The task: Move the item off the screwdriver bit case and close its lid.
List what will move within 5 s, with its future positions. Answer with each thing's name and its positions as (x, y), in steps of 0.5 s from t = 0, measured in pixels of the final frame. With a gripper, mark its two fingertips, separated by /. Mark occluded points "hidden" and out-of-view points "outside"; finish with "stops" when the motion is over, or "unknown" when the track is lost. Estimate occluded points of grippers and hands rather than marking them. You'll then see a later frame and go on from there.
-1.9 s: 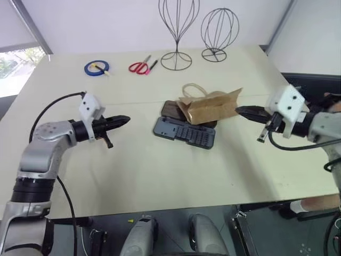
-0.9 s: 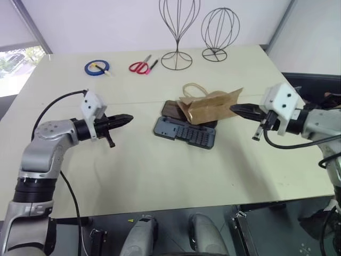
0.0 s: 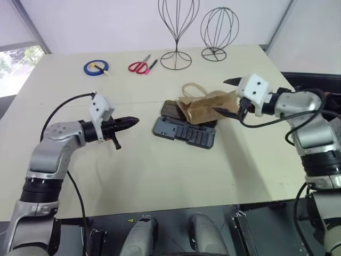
brown paper bag: (208, 106) (207, 106) (206, 105) (217, 93) (261, 94) (272, 102) (275, 111) (279, 111) stops
dark screwdriver bit case: (186, 124) (186, 124) (186, 124) (183, 124) (183, 124) (183, 124) (183, 124) (185, 124) (185, 124) (189, 130) (189, 132)
left gripper: (139, 119)/(139, 121) (140, 121)/(140, 122) (138, 123)/(138, 124) (140, 121)/(140, 123) (145, 122)/(145, 124) stops
right gripper: (213, 109)/(223, 82) (205, 114)/(209, 91) (209, 107)/(210, 104) (221, 94)/(221, 92) (256, 94)/(258, 92) (263, 102)/(272, 88) (260, 102)/(279, 82) (209, 103)/(232, 91) (206, 112)/(221, 104) (210, 117)/(216, 113) (210, 121)/(216, 118)

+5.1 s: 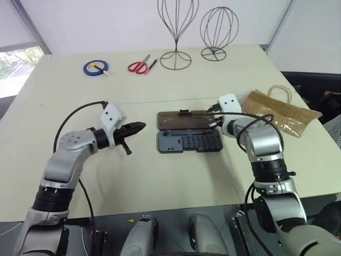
dark screwdriver bit case: (189, 132) (186, 132) (186, 133) (186, 145) (182, 148) (178, 151) (176, 153) (179, 155) stops
left gripper: (146, 124)/(146, 125) (147, 125)/(147, 126) (147, 124)/(147, 125) (147, 125)/(147, 126) (148, 126)/(148, 128) (149, 126)/(149, 128) (150, 126)/(150, 127) (150, 126)/(150, 128) (151, 132)/(151, 134) (155, 147)/(155, 148) (159, 170)/(159, 171)
right gripper: (210, 122)/(216, 118) (206, 121)/(216, 114) (206, 123)/(208, 119) (202, 130)/(205, 129) (199, 134)/(201, 132) (195, 136)/(196, 134) (194, 138)/(195, 136) (198, 139)/(204, 135) (196, 132)/(210, 125) (189, 114)/(205, 106) (187, 123)/(198, 109)

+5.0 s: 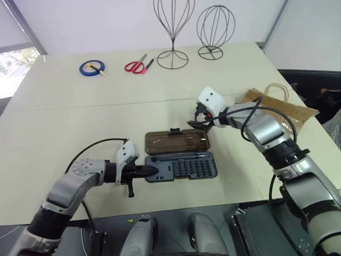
left gripper: (159, 170)/(159, 171) (161, 169)/(161, 171) (159, 170)/(159, 171) (159, 168)/(159, 170) (160, 168)/(160, 170) (161, 168)/(161, 169) (161, 166)/(161, 168) (162, 164)/(162, 165) (162, 158)/(162, 159) (162, 153)/(162, 155) (161, 141)/(161, 143)
right gripper: (187, 123)/(198, 109) (182, 132)/(192, 115) (186, 135)/(193, 119) (186, 128)/(190, 124) (188, 129)/(191, 126) (185, 132)/(188, 125) (186, 134)/(187, 128) (192, 137)/(192, 126) (201, 139)/(196, 123) (199, 144)/(193, 123) (193, 151)/(189, 127)

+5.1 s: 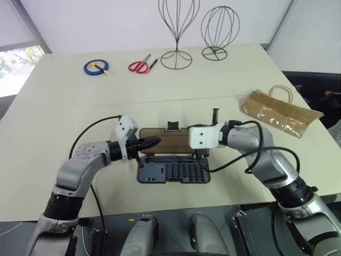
dark screwdriver bit case: (174, 156) (174, 156) (174, 156) (175, 156) (175, 158) (175, 165) (176, 171) stops
left gripper: (161, 139)/(161, 140) (145, 98)/(146, 99) (142, 121)/(142, 123) (151, 134)/(151, 136) (152, 137)/(152, 138) (151, 147)/(151, 148) (155, 155)/(155, 157) (160, 148)/(160, 150) (169, 143)/(168, 144) (178, 150)/(177, 151) (182, 154)/(181, 155)
right gripper: (192, 153)/(188, 128) (192, 153)/(188, 128) (192, 153)/(188, 128) (194, 148)/(191, 123) (200, 127)/(205, 100) (208, 124)/(217, 97) (209, 126)/(219, 102) (199, 153)/(206, 139) (187, 189)/(187, 187) (181, 192)/(182, 190) (177, 192)/(178, 189)

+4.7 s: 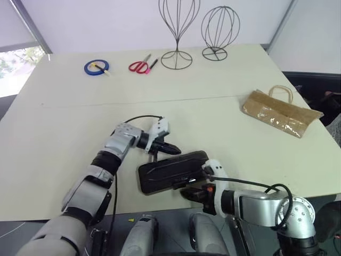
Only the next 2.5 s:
left gripper: (181, 152)/(181, 153) (182, 155)/(181, 157) (181, 155)/(180, 157) (178, 153)/(177, 154) (164, 143)/(163, 144) (152, 134)/(152, 136)
right gripper: (180, 193)/(181, 190) (176, 191)/(177, 189) (170, 188)/(172, 186) (172, 182)/(173, 180) (193, 164)/(194, 163) (210, 150)/(211, 149)

